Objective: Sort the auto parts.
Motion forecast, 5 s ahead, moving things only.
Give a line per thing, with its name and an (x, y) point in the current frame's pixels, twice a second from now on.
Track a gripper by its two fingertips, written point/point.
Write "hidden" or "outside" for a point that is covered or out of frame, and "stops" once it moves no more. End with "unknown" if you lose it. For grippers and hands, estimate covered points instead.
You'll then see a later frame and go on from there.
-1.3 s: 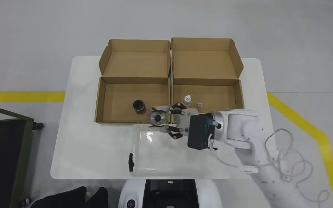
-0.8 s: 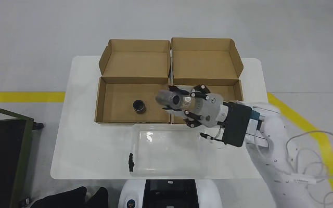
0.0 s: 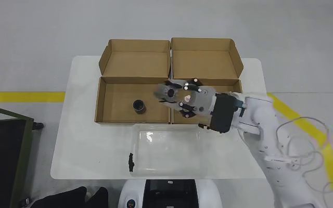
silver metal cylindrical part: (166, 93) (148, 110) (147, 104) (151, 106) hidden hidden hidden (153, 109) stops
robot's right gripper: (161, 101)/(165, 84) (142, 117)/(144, 104) (143, 109)/(144, 99) (148, 110)/(149, 100) (148, 112)/(149, 103) (148, 113)/(149, 104) (146, 119)/(149, 96) (145, 115)/(152, 78) (165, 117)/(180, 78) (197, 127)/(219, 93) (223, 133)/(249, 103)

